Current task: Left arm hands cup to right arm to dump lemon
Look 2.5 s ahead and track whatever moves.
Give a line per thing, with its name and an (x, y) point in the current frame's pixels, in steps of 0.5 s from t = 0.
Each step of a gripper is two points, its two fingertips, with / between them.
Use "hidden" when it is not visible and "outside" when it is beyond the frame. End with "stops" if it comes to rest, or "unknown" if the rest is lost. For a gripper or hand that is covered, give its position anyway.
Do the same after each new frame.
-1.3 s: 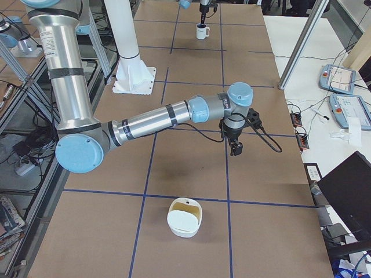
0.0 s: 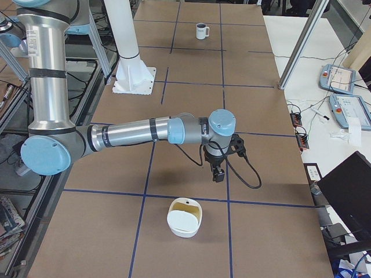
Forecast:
robot's right gripper: (207, 162)/(214, 180) (196, 172)/(200, 192) (193, 174)/(196, 195) stops

